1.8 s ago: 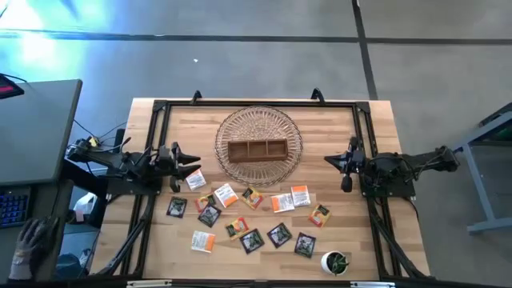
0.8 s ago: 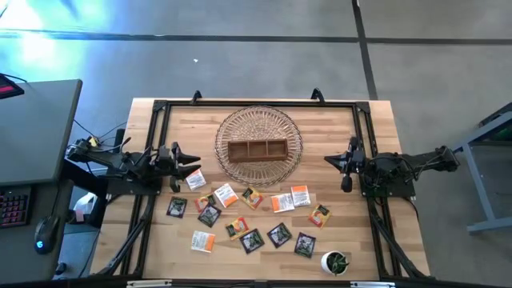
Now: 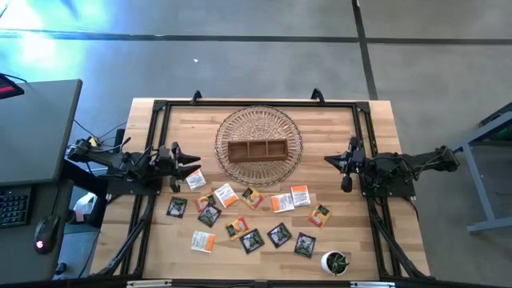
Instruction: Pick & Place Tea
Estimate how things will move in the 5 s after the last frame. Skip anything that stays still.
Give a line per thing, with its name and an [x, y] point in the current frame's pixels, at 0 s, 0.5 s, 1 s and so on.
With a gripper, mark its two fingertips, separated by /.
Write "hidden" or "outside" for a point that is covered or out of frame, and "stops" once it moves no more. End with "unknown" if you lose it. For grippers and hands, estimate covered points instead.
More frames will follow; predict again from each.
robot's left gripper: [201, 160]/[201, 167] [201, 160]/[201, 167] [201, 160]/[201, 167] [201, 160]/[201, 167] [201, 160]/[201, 167] [201, 163]/[200, 170] [200, 166]/[199, 173] [200, 161]/[199, 167] [206, 164]/[207, 170] [224, 174]/[226, 180] [236, 184]/[239, 189]
robot's right gripper: [324, 158]/[324, 158] [324, 158]/[324, 158] [324, 158]/[324, 158] [324, 158]/[324, 158] [325, 154]/[325, 154] [326, 154]/[326, 154] [326, 154]/[326, 154] [328, 155]/[328, 155] [321, 148]/[321, 148] [279, 170]/[279, 170] [260, 197]/[260, 197]

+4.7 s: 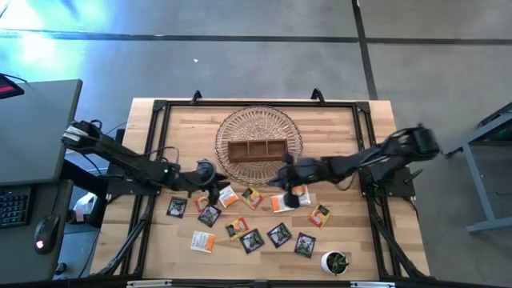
yellow and red tea packet: [252, 198] [252, 198] [251, 198] [250, 198] [250, 198] [248, 188] [247, 179] [246, 168] [242, 152] hidden hidden
robot's left gripper: [229, 179]/[231, 184] [241, 190]/[244, 196] [241, 190]/[245, 194] [241, 190]/[245, 194] [241, 191]/[244, 195] [241, 194]/[243, 197] [243, 194]/[243, 195] [240, 166]/[240, 166] [234, 141]/[234, 141] [237, 139]/[237, 139] [239, 143]/[239, 143]
robot's right gripper: [266, 185]/[266, 185] [261, 199]/[261, 199] [261, 203]/[261, 203] [259, 204]/[259, 204] [258, 200]/[258, 200] [259, 200]/[259, 200] [258, 200]/[258, 200] [262, 181]/[262, 181] [267, 173]/[267, 173] stops

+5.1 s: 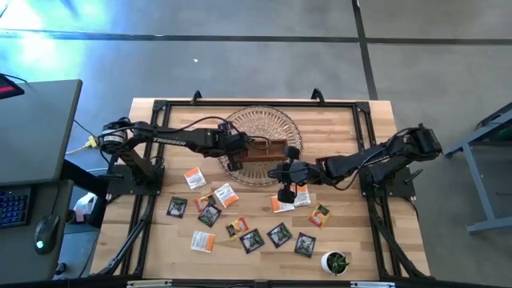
robot's left gripper: [239, 144]/[239, 144] [235, 131]/[237, 138] [235, 128]/[238, 135] [219, 122]/[221, 128] [206, 142]/[207, 147] [211, 160]/[211, 164] stops
robot's right gripper: [269, 173]/[269, 173] [267, 176]/[267, 175] [264, 183]/[265, 180] [254, 174]/[255, 167] [284, 196]/[285, 190] [319, 210]/[321, 204] [327, 209]/[329, 204] [324, 207]/[326, 203] [321, 207]/[323, 203] [319, 208]/[321, 204] [317, 209]/[318, 206]

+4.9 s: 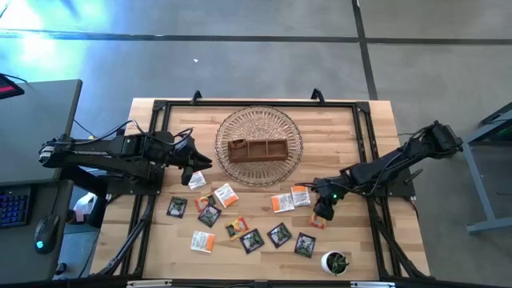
yellow and red tea packet: [318, 219] [318, 219] [295, 203] [267, 180] [249, 154] [244, 144] stops
white and orange tea packet: [282, 202] [282, 202] [281, 201] [269, 194] [262, 191] stops
robot's right gripper: [317, 210]/[318, 206] [314, 208]/[314, 208] [296, 196]/[296, 196] [264, 177]/[264, 176] [244, 140]/[244, 140] [239, 147]/[239, 147] [242, 145]/[242, 145] [245, 142]/[245, 142] [240, 141]/[240, 137] [241, 142]/[242, 139] [246, 141]/[247, 136]

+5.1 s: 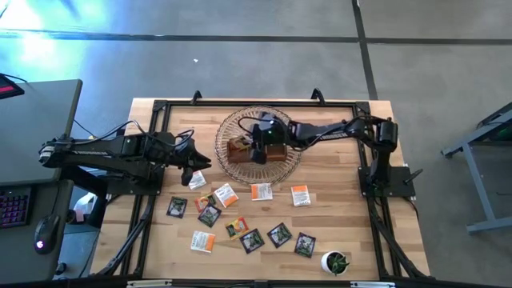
robot's right gripper: [245, 140]/[246, 135] [246, 141]/[248, 136] [245, 144]/[246, 139] [243, 142]/[243, 141] [246, 143]/[246, 143] [245, 145]/[245, 143] [241, 139]/[241, 135] [241, 163]/[240, 163] [239, 142]/[239, 142] [234, 143]/[234, 143] [240, 145]/[240, 145]

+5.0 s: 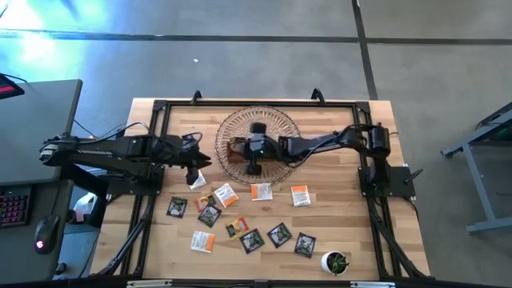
robot's left gripper: [211, 159]/[212, 162] [225, 147]/[227, 151] [234, 138]/[236, 141] [235, 134]/[237, 138] [234, 134]/[236, 138] [234, 136]/[235, 140] [235, 141]/[237, 145] [237, 144]/[237, 144] [240, 142]/[240, 142] [237, 147]/[237, 147] [235, 144]/[239, 148]
robot's right gripper: [240, 145]/[240, 145] [265, 160]/[265, 160] [264, 165]/[264, 164] stops

